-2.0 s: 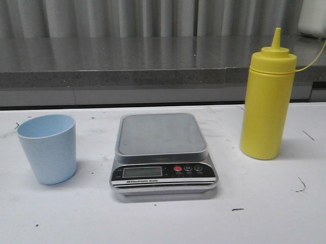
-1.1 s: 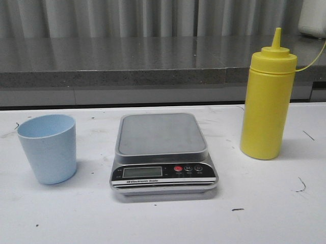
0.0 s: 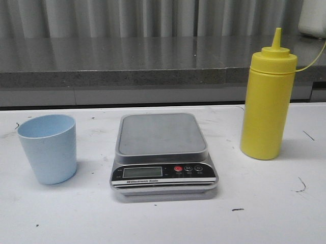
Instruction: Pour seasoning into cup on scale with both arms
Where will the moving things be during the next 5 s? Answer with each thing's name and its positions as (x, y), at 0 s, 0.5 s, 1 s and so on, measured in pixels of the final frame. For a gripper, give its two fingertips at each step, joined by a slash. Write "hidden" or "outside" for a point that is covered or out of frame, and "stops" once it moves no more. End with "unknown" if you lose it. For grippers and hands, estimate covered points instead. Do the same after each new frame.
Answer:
light blue plastic cup: (49, 148) (49, 148) (49, 148) (49, 148) (49, 148) (62, 127) (79, 100) (121, 80) (159, 98) (159, 105) (159, 108)
robot's left gripper: outside outside outside outside (16, 101)/(49, 106) (34, 146)/(58, 151) (48, 135)/(50, 135) (111, 79)/(113, 79) (145, 104)/(149, 104) (140, 64)/(166, 67) (89, 51)/(90, 51)

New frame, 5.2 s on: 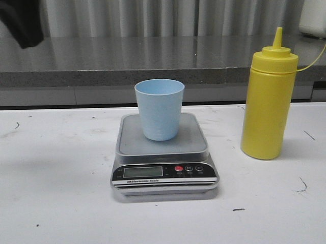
yellow squeeze bottle: (268, 102) (268, 102) (268, 102) (268, 102) (268, 102) (268, 102) (268, 102) (268, 102) (267, 101) (265, 80) (249, 45)
robot's left gripper: (30, 42)/(30, 42) outside outside stops
robot's right gripper: outside outside outside outside (307, 105)/outside (252, 141)/(292, 139) (242, 123)/(281, 124) (233, 118)/(269, 118) (234, 108)/(270, 110) (237, 100)/(267, 101) (223, 53)/(248, 35)

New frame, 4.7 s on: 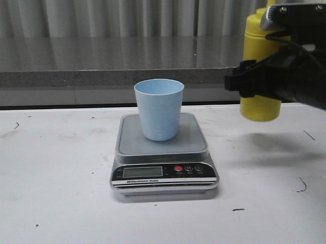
yellow squeeze bottle: (265, 63) (236, 30) (219, 9) (212, 4) (212, 6) (237, 12) (256, 53) (250, 61) (265, 91) (260, 96) (265, 98)
robot's right gripper: (235, 71)/(265, 67) (220, 44)/(238, 18) (210, 13)/outside outside (202, 8)/outside (238, 8)/outside (235, 68)/(264, 67) (227, 75)/(255, 74) (237, 100)/(267, 100) (234, 105)/(262, 104) (238, 106)/(267, 105)

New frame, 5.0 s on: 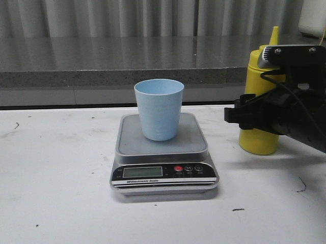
robot's right gripper: (239, 106)/(267, 105) (236, 114)/(272, 112) (241, 124)/(278, 121) (265, 157)/(306, 150) (304, 123)/(304, 123) outside outside stops

